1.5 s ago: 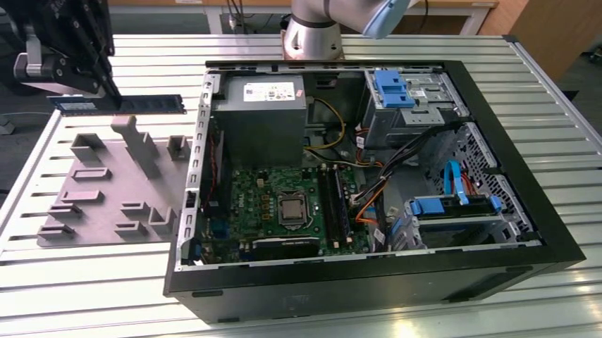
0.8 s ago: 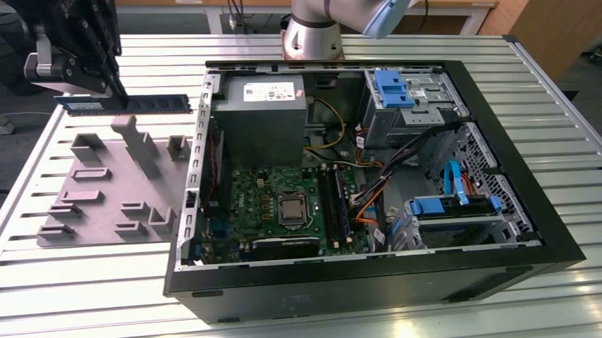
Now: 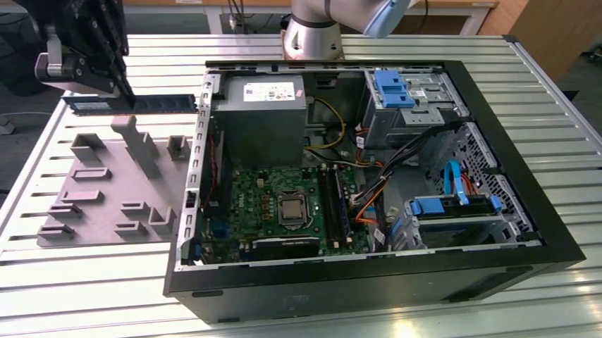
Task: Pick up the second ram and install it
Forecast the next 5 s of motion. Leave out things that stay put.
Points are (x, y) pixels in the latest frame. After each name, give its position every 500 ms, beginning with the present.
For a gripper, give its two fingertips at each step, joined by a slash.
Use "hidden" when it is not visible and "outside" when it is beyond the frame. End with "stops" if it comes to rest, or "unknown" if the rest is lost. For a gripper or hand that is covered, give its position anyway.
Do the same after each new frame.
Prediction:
blue RAM stick: (131, 105) (134, 105) (138, 105) (142, 104) (146, 104) (151, 104) (156, 104) (161, 104) (166, 104) (172, 104) (177, 103)
gripper: (127, 109)/(126, 111) (131, 109)/(130, 111) (135, 109)/(134, 111) (138, 108)/(137, 111) (142, 108)/(142, 111) (147, 108)/(146, 111) (152, 108)/(152, 111) (157, 108)/(156, 110) (162, 108)/(161, 110) (167, 108)/(167, 110) (172, 108)/(172, 110)

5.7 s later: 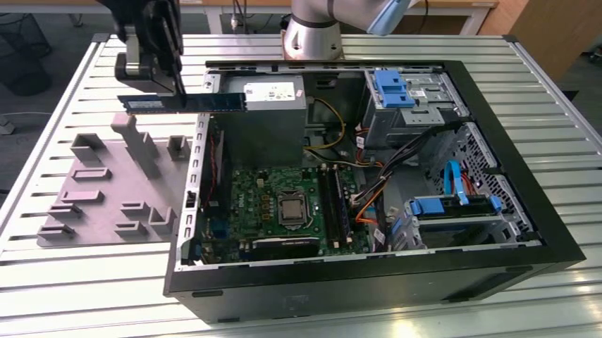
blue RAM stick: (182, 103) (184, 103) (185, 103) (186, 103) (187, 103) (188, 103) (189, 103) (190, 103) (194, 103) (210, 103) (226, 103)
gripper: (178, 107)/(178, 110) (179, 107)/(179, 110) (180, 107)/(180, 110) (181, 107)/(181, 110) (182, 107)/(182, 110) (183, 107)/(183, 110) (184, 107)/(184, 110) (185, 107)/(185, 110) (186, 107)/(185, 110) (196, 107)/(196, 109) (216, 107)/(216, 109)

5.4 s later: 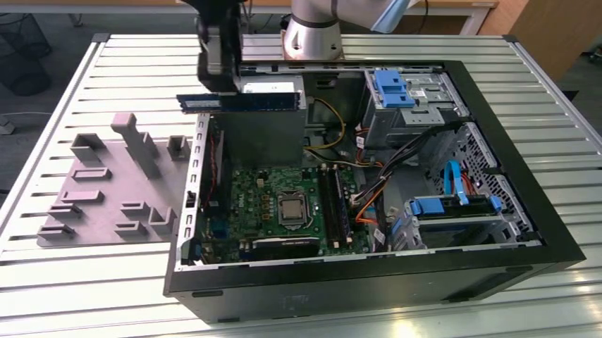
blue RAM stick: (239, 102) (259, 103) (279, 104) (299, 105) (316, 105) (321, 105) stops
gripper: (233, 107)/(233, 109) (253, 107)/(253, 110) (273, 108)/(273, 111) (292, 109)/(293, 111) (310, 109)/(310, 111) stops

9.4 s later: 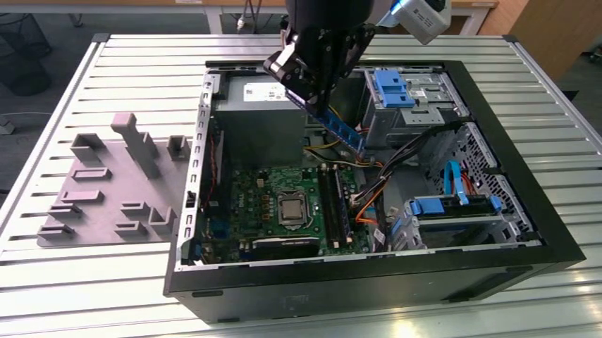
gripper: (317, 114)/(314, 116) (317, 114)/(314, 116) (317, 114)/(314, 116) (317, 115)/(315, 116) (318, 116)/(315, 117) (318, 117)/(315, 117) (319, 117)/(316, 118) (319, 118)/(316, 119) (319, 119)/(316, 120) (320, 120)/(316, 120) (329, 122)/(326, 122)

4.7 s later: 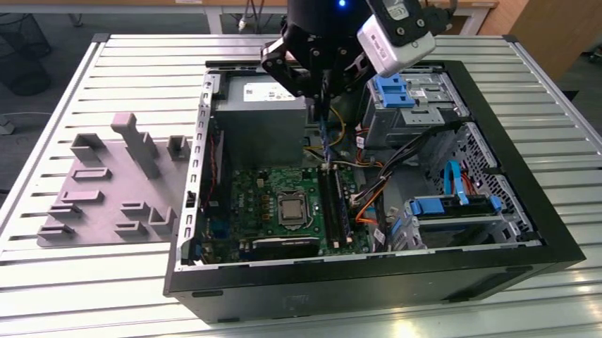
blue RAM stick: (324, 121) (332, 127) (334, 132) (334, 137) (332, 140) (332, 146) (332, 150) (331, 151) (335, 155) (340, 161) (339, 165)
gripper: (321, 120)/(318, 120) (332, 124)/(329, 124) (331, 129)/(328, 129) (330, 133)/(327, 134) (329, 135)/(326, 135) (327, 139)/(325, 139) (328, 143)/(325, 143) (328, 144)/(325, 144) (331, 146)/(328, 147) (336, 150)/(334, 150) (336, 154)/(333, 154)

